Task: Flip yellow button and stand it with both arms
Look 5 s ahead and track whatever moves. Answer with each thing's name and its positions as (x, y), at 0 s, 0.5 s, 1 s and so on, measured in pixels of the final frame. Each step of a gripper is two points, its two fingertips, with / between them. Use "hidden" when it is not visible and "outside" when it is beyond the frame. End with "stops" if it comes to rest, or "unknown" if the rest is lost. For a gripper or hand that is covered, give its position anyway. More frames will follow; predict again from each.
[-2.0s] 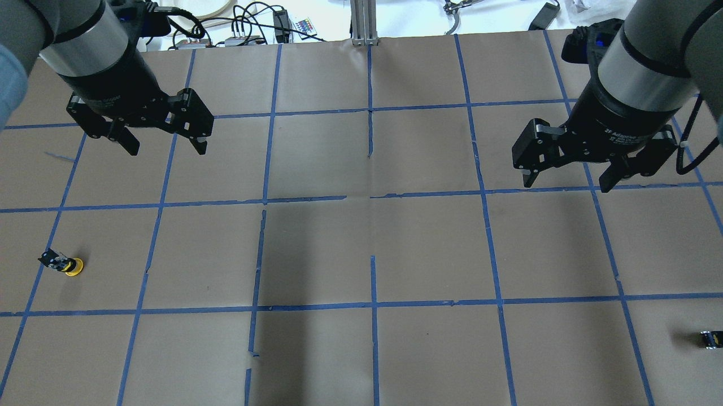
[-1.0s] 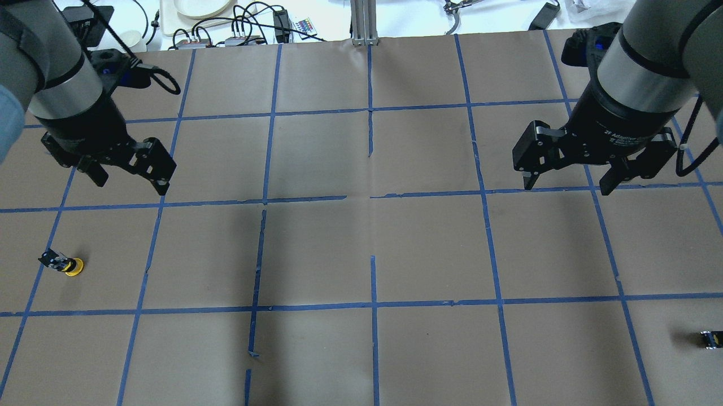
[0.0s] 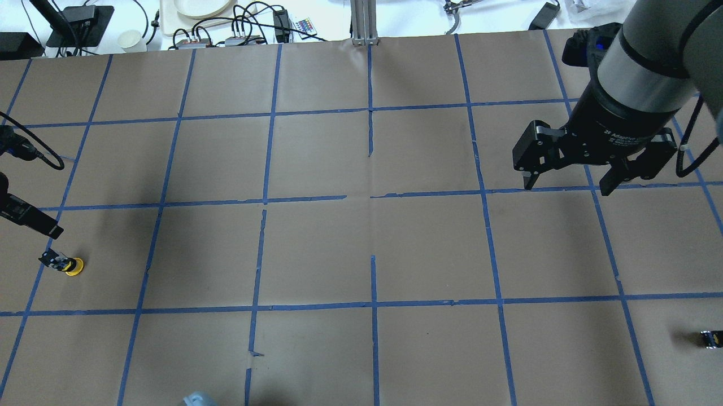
yellow push button: (62, 263) (62, 263) (62, 263) (62, 263) (62, 263) (62, 263) (65, 255) (69, 246) (151, 206) (257, 165) (336, 148)
robot's left gripper: (20, 217)/(56, 235) (24, 230)/(55, 246) (30, 239)/(59, 255) (40, 244)/(68, 263) (39, 253)/(64, 268) (43, 256)/(64, 269) (49, 251)/(62, 259) (63, 236)/(75, 244) (134, 203)/(146, 208) (245, 168)/(257, 164) (326, 155)/(337, 143)
robot's right gripper: (530, 185)/(600, 191) (530, 184)/(601, 190) (532, 186)/(602, 191) (532, 187)/(602, 192) (531, 189)/(602, 194) (530, 191)/(600, 196) (524, 190)/(593, 196) (524, 189)/(594, 195) (501, 180)/(566, 204) (485, 149)/(531, 203) (459, 103)/(484, 167)

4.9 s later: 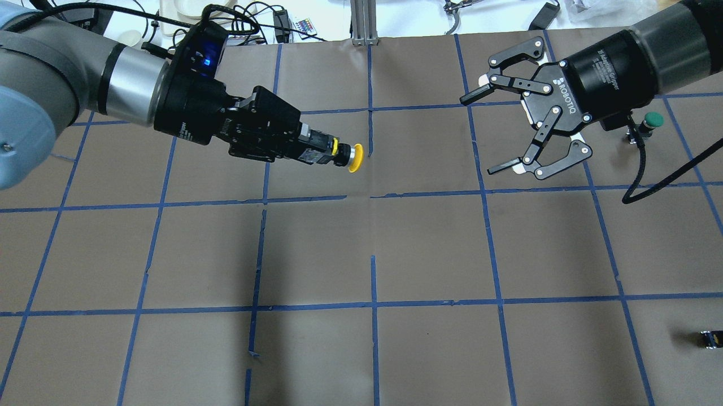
yellow push button: (331, 151) (366, 131) (401, 117) (414, 112) (416, 104) stops
robot's left gripper: (316, 157)/(327, 146) (367, 138)/(376, 119) (393, 130)/(401, 107) (401, 124)/(408, 99) stops
robot's right gripper: (462, 108)/(488, 172) (450, 76)/(463, 139) (446, 67)/(455, 132) (442, 73)/(452, 138) (440, 77)/(451, 146) (440, 83)/(451, 151) (437, 87)/(449, 158) (434, 102)/(446, 171) (435, 99)/(446, 168) (434, 92)/(443, 158) (428, 104)/(432, 142)

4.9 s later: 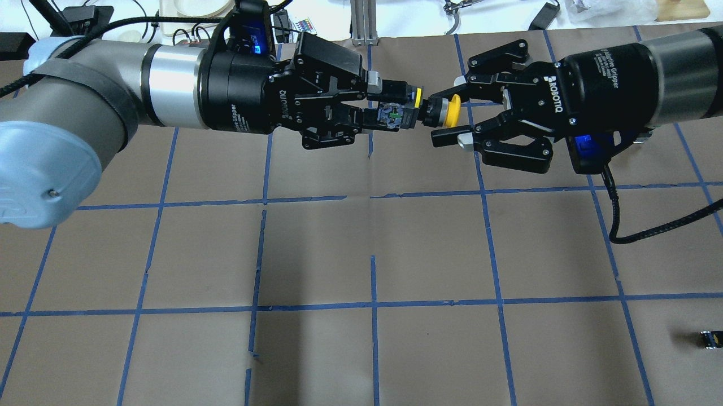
yellow push button: (418, 107) (418, 106) (419, 104) (442, 107) (481, 136) (542, 176) (617, 208) (659, 199) (677, 194) stops
robot's left gripper: (403, 120)/(410, 95) (403, 122)/(410, 96) (392, 131)/(405, 80) (373, 141)/(393, 87) (330, 148)/(364, 112) (273, 122)/(324, 113) (196, 126)/(252, 128) (205, 134)/(260, 127) (208, 135)/(266, 128) stops
robot's right gripper: (429, 100)/(434, 146) (427, 106)/(431, 137) (428, 101)/(432, 132) (440, 97)/(444, 128) (485, 119)/(494, 149) (538, 176)/(559, 196) (607, 194)/(630, 196) (648, 189)/(665, 178) (677, 195)/(684, 178) (679, 191)/(680, 172) (679, 198)/(676, 179)

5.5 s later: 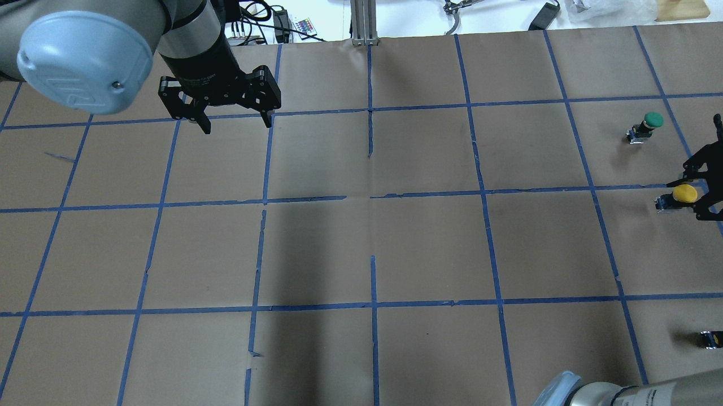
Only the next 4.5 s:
robot's left gripper: (212, 130)/(267, 123) (210, 126)/(265, 120) (209, 123)/(265, 117) (209, 122)/(264, 117) (210, 122)/(265, 116) (210, 122)/(265, 117) (209, 122)/(265, 116) (204, 114)/(260, 108) stops
robot's right gripper: (675, 204)/(670, 186) (676, 212)/(672, 194) (673, 216)/(668, 196) (679, 223)/(671, 186) (701, 217)/(707, 176) (702, 207)/outside (640, 175)/(698, 172) (554, 174)/(621, 182) (509, 181)/(577, 185) (511, 160)/(579, 164)

